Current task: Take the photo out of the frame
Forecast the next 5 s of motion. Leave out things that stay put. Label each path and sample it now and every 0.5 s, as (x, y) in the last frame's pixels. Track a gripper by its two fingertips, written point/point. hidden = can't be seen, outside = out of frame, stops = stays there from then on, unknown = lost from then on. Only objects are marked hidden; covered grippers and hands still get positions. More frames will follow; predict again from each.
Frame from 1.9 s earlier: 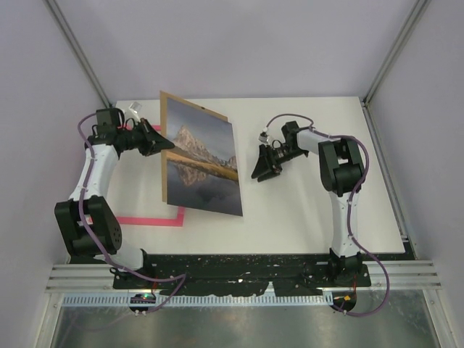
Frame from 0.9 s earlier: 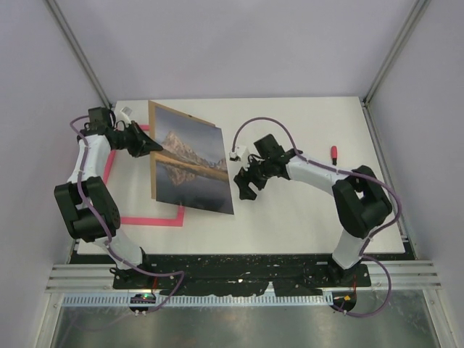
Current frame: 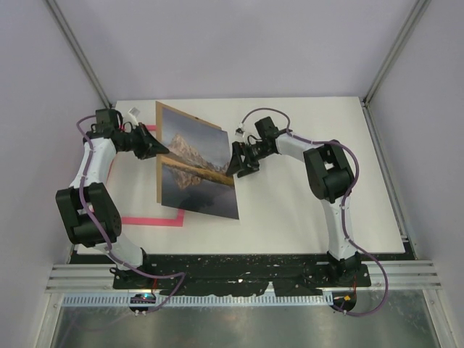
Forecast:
robot's right gripper: (227, 175)/(238, 176) (225, 177)/(235, 180) (222, 179)/(229, 183) (221, 179)/(227, 183) (235, 194)/(239, 174) (216, 229)/(214, 204) (208, 225)/(209, 202) (208, 221)/(208, 209) (209, 219)/(209, 214) (208, 214)/(209, 211) (208, 210)/(208, 209)

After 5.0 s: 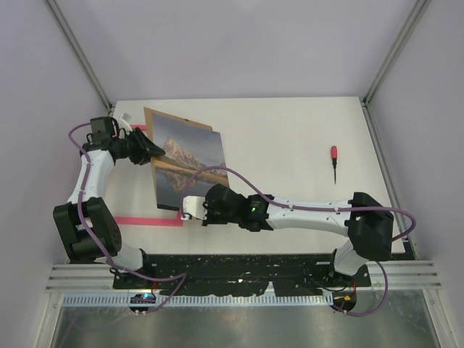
mountain landscape photo: (191, 164) (191, 163) (191, 165) (191, 165) (192, 164) (194, 163) (195, 156) (196, 140) (198, 146) (201, 150) (203, 147)
brown backing board: (185, 160) (185, 160) (185, 160) (185, 160) (188, 158) (189, 157) (191, 154) (192, 149) (193, 148) (196, 146) (199, 143)
robot's left gripper: (161, 155)/(164, 152) (161, 155)/(164, 152) (161, 155)/(163, 152) (162, 154)/(164, 151) (165, 150)/(165, 149) (166, 149)/(167, 148) (167, 146)/(168, 146) (166, 142)/(166, 142) (167, 142)/(167, 142) (168, 141)/(168, 141) (168, 136)/(168, 136)
robot's right gripper: (208, 210)/(208, 209) (205, 209)/(205, 208) (200, 210)/(200, 209) (202, 211)/(202, 210) (202, 211)/(202, 210) (203, 210)/(203, 209) (207, 218)/(206, 200) (235, 169)/(242, 154) (240, 190)/(239, 180) (252, 163)/(256, 161) (251, 167)/(252, 168)

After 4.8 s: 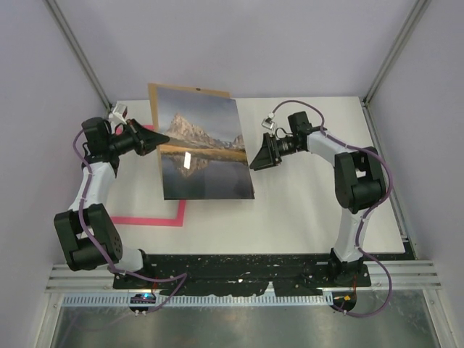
mountain landscape photo: (203, 147) (204, 146) (207, 147) (209, 149) (211, 153) (213, 155) (213, 154) (209, 154) (205, 158) (198, 160) (196, 155)
brown backing board: (199, 143) (200, 142) (203, 143) (205, 146) (206, 148) (206, 149) (206, 150) (202, 150) (200, 150) (197, 148) (192, 142)
robot's left gripper: (168, 138)/(168, 137) (168, 137)/(168, 136) (172, 138)/(173, 138) (176, 143)/(176, 142) (176, 145)/(176, 144) (176, 147)/(177, 147) (176, 148)/(176, 147) (172, 146)/(172, 145) (170, 147)/(170, 146) (167, 145)/(168, 144) (164, 142)/(164, 141)
robot's right gripper: (251, 167)/(254, 169) (251, 165)/(252, 167) (246, 141)/(247, 144) (245, 136)/(247, 139) (248, 132)/(250, 133) (251, 131)/(250, 135) (254, 130)/(252, 134) (251, 129)/(250, 133) (250, 130)/(248, 143) (252, 145)/(264, 147) (251, 155)/(257, 150)

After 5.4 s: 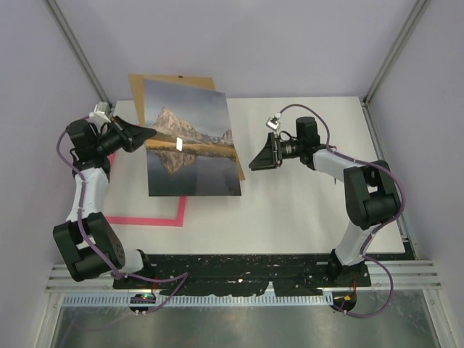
mountain landscape photo: (190, 141) (189, 134) (188, 129) (188, 129) (188, 129) (187, 130) (188, 134) (194, 142) (199, 151) (213, 168) (235, 179)
brown backing board: (184, 128) (182, 123) (180, 119) (180, 119) (180, 119) (179, 120) (178, 124) (179, 133) (179, 142) (176, 154) (175, 158)
robot's left gripper: (155, 131)/(155, 130) (149, 123)/(149, 123) (149, 121)/(149, 121) (149, 121)/(149, 121) (149, 121)/(149, 121) (148, 122)/(148, 121) (148, 124)/(148, 123) (148, 125)/(148, 125) (149, 137)/(150, 136) (149, 151)/(150, 151) (149, 154)/(149, 154)
robot's right gripper: (250, 166)/(251, 169) (245, 172)/(245, 175) (243, 175)/(242, 177) (242, 175)/(241, 176) (241, 176)/(240, 176) (239, 176)/(239, 176) (241, 175)/(241, 175) (246, 173)/(247, 173) (255, 172)/(255, 172) (267, 179)/(267, 179) (294, 190)/(295, 190)

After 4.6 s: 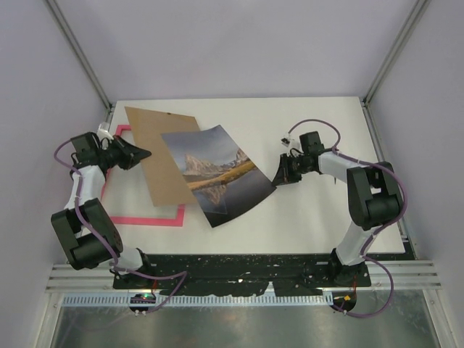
mountain landscape photo: (218, 173) (241, 181) (241, 181) (239, 181) (238, 182) (232, 183) (231, 183) (235, 187) (243, 193) (249, 197) (248, 197)
brown backing board: (175, 157) (175, 158) (174, 158) (172, 155) (170, 155) (165, 148) (162, 147) (168, 148) (182, 146) (197, 142) (187, 141)
robot's left gripper: (149, 153)/(149, 152) (148, 154)/(149, 153) (148, 153)/(148, 153) (146, 150)/(147, 150) (145, 150)/(146, 149) (141, 141)/(141, 141) (139, 137)/(140, 137) (141, 137)/(141, 137) (170, 131)/(171, 131) (184, 122)/(185, 122) (176, 117)/(177, 117)
robot's right gripper: (274, 184)/(274, 184) (297, 187)/(298, 187) (281, 198)/(293, 189) (238, 200)/(243, 179) (239, 171)/(248, 153) (248, 159)/(260, 143) (263, 155)/(276, 140) (271, 159)/(286, 145) (258, 141)/(274, 128) (260, 157)/(274, 144) (264, 152)/(279, 138)

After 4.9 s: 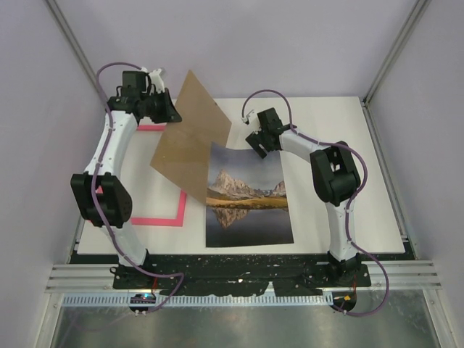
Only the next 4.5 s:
brown backing board: (191, 141) (156, 144) (152, 147) (149, 149) (146, 152) (148, 161) (149, 165) stops
pink picture frame: (146, 175) (139, 175) (136, 176) (133, 177) stops
robot's left gripper: (179, 118)/(180, 118) (138, 124)/(139, 124) (131, 131)/(132, 131) (125, 137)/(127, 136) (106, 144)/(118, 142) (90, 158)/(111, 156) (105, 144)/(132, 144) (148, 160)/(171, 172) (137, 182)/(163, 198) (134, 183)/(161, 197)
robot's right gripper: (264, 152)/(279, 138) (264, 151)/(279, 137) (264, 151)/(278, 138) (262, 152)/(277, 139) (254, 158)/(268, 144) (250, 162)/(265, 148) (251, 160)/(266, 144) (263, 206)/(269, 182) (288, 185)/(305, 163) (329, 166)/(361, 159)

